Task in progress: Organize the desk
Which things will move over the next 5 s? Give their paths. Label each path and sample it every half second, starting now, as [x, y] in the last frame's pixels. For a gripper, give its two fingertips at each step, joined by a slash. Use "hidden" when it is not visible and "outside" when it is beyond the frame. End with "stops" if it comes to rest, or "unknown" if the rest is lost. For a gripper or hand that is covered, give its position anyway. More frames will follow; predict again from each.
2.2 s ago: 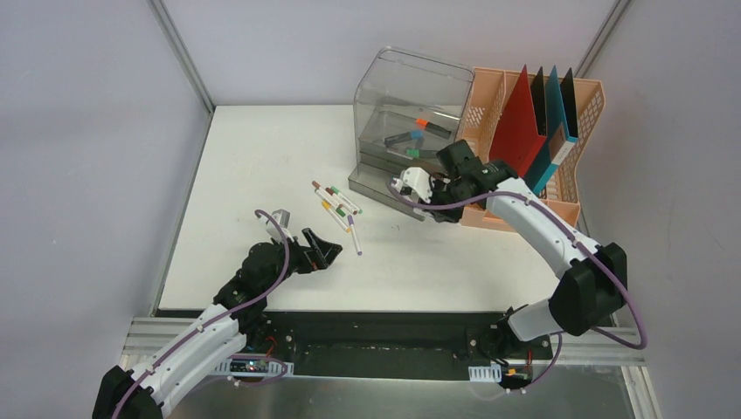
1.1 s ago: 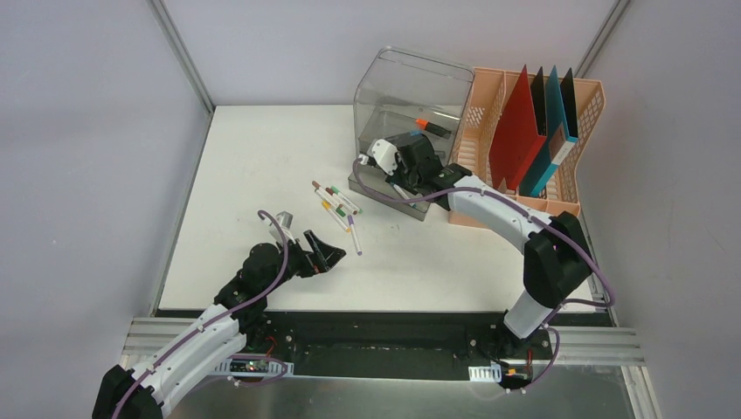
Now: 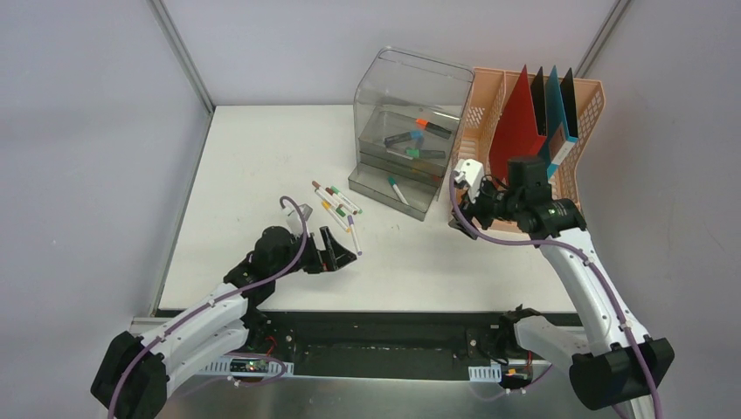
purple-capped white marker: [354, 235] [354, 235] [354, 235] [354, 235] [355, 235] [358, 235] [358, 236] [361, 238] [381, 222] [384, 198] hidden
robot's left gripper: [334, 257]/[355, 255] [335, 242]/[364, 236] [336, 235]/[369, 229] [344, 237]/[377, 235] [350, 240]/[367, 240] [356, 240]/[363, 240] [361, 240]/[364, 240] [362, 245]/[364, 245] [377, 230]/[380, 231] [387, 203]/[389, 203] [399, 186]/[405, 181]

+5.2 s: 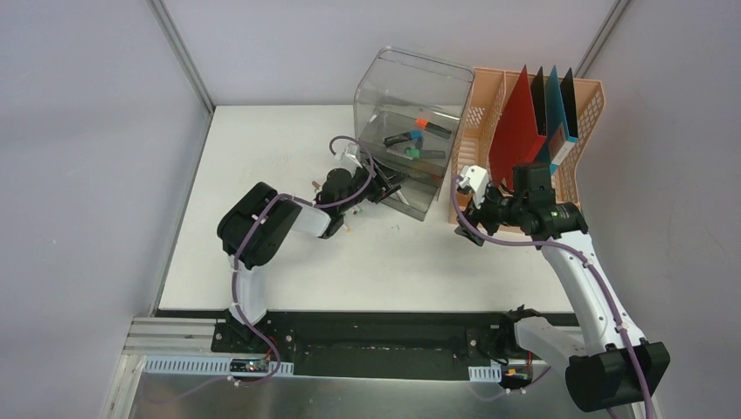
robot's left gripper: [400, 184]/[409, 174] [356, 179]/[377, 177] [316, 209]/[341, 208] [317, 236]/[343, 229] [319, 224]/[345, 212] [324, 221]/[342, 213] [326, 220]/[343, 214] [333, 221]/[341, 219] [336, 223]/[341, 222] [336, 225]/[338, 225] [322, 239]/[324, 238]
robot's right gripper: [456, 230]/[468, 205] [456, 230]/[468, 205] [457, 230]/[470, 205] [458, 231]/[469, 206] [458, 232]/[469, 206] [458, 232]/[469, 207] [458, 233]/[469, 207] [457, 233]/[469, 208] [457, 233]/[469, 208] [457, 233]/[468, 208] [447, 243]/[457, 215]

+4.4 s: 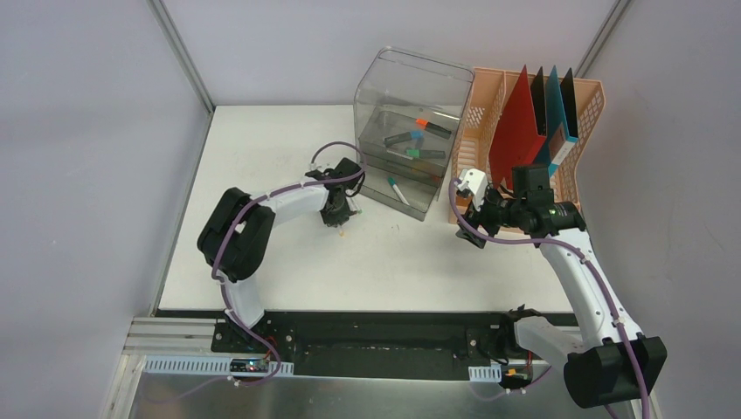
yellow-capped white marker: [337, 219] [334, 228] [338, 234] [374, 230] [406, 225] [420, 225] [424, 226] [426, 232] [434, 222] hidden [418, 188]
robot's left gripper: [337, 224]/[339, 224] [322, 239]/[324, 238] [337, 241]/[339, 240] [375, 239]/[376, 239] [407, 233]/[408, 234] [421, 233]/[422, 234] [425, 234]/[427, 235] [382, 231]/[405, 249] [326, 231]/[357, 245] [329, 241]/[358, 257] [334, 237]/[363, 252]
robot's right gripper: [457, 233]/[468, 208] [448, 242]/[459, 214] [433, 242]/[437, 220] [425, 227]/[430, 212] [423, 225]/[424, 210] [418, 227]/[419, 217] [417, 221]/[417, 220] [420, 229]/[420, 228] [429, 217]/[430, 216] [412, 192]/[413, 190] [407, 188]/[408, 187]

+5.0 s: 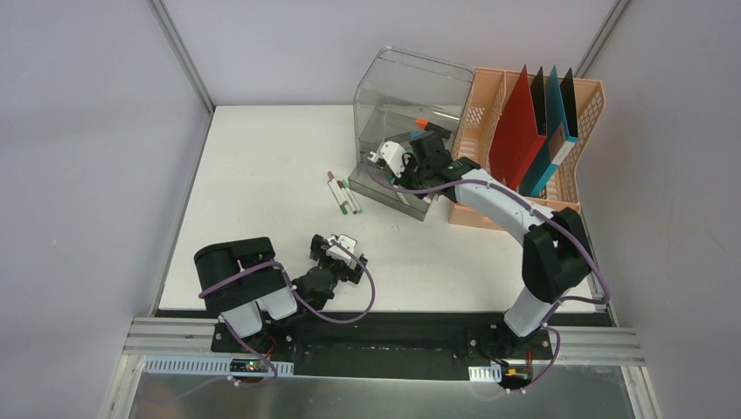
robot's left gripper: [334, 237]/[363, 252] [334, 236]/[363, 252] [336, 233]/[366, 248] [357, 222]/[386, 238] [341, 208]/[369, 210] [340, 204]/[352, 201] [335, 206]/[343, 204] [335, 204]/[344, 202] [337, 205]/[341, 204] [334, 206]/[340, 204] [333, 208]/[335, 208]
robot's right gripper: [407, 187]/[408, 185] [402, 192]/[409, 180] [441, 205]/[449, 191] [451, 211]/[462, 197] [453, 210]/[464, 197] stops

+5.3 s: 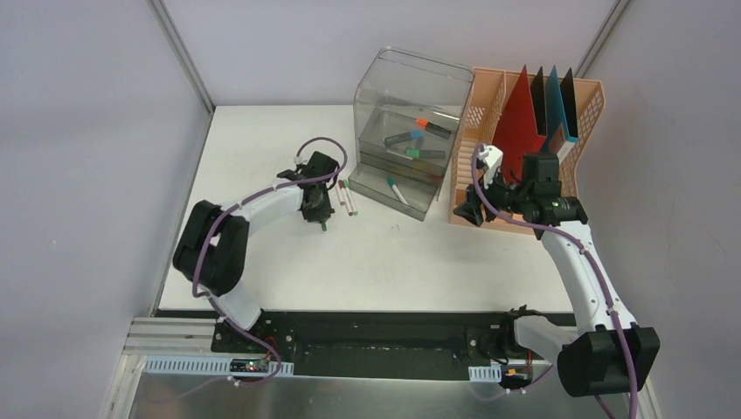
dark-green-capped white marker: [321, 212] [328, 220] [360, 223] [393, 224] [424, 222] [434, 220] [435, 222] [439, 224] [444, 225] hidden [411, 199]
robot's left gripper: [322, 219]/[324, 218] [329, 227]/[331, 227] [363, 225]/[364, 226] [392, 233]/[393, 234] [424, 231]/[425, 232] [435, 230]/[436, 231] [434, 229]/[438, 233] [397, 231]/[416, 251] [353, 242]/[380, 260] [339, 244]/[367, 258] [331, 249]/[359, 262]
robot's right gripper: [454, 210]/[465, 197] [441, 216]/[446, 205] [435, 225]/[435, 211] [435, 225]/[434, 211] [432, 225]/[431, 212] [430, 224]/[429, 215] [429, 220]/[429, 219] [432, 226]/[432, 225] [439, 226]/[439, 224] [425, 211]/[426, 209] [412, 199]/[412, 197]

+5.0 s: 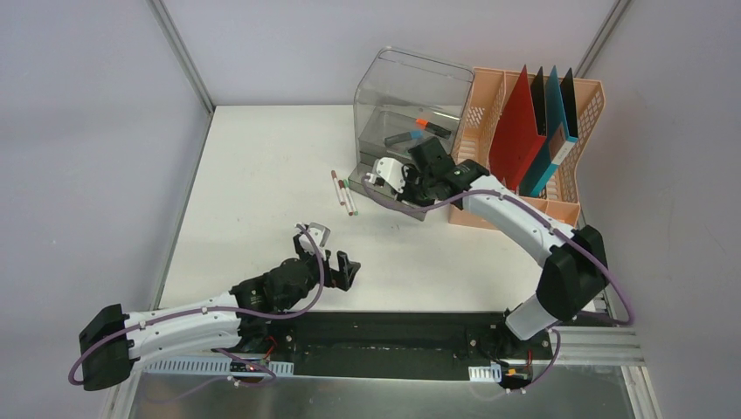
red-capped white marker: [338, 188] [338, 188] [338, 188] [338, 188] [338, 188] [338, 188] [338, 188] [338, 188] [336, 188] [328, 192] [320, 194]
robot's left gripper: [330, 250]/[359, 262] [328, 252]/[357, 264] [327, 253]/[355, 265] [325, 252]/[355, 264] [323, 231]/[353, 239] [324, 208]/[349, 205] [334, 196]/[341, 193] [334, 191]/[340, 189] [332, 194]/[340, 191] [325, 198]/[331, 198] [316, 201]/[318, 201]
robot's right gripper: [411, 199]/[412, 197] [410, 188]/[410, 186] [405, 200]/[416, 170] [404, 212]/[416, 180] [439, 221]/[455, 192] [446, 225]/[461, 197] [450, 228]/[465, 199] stops

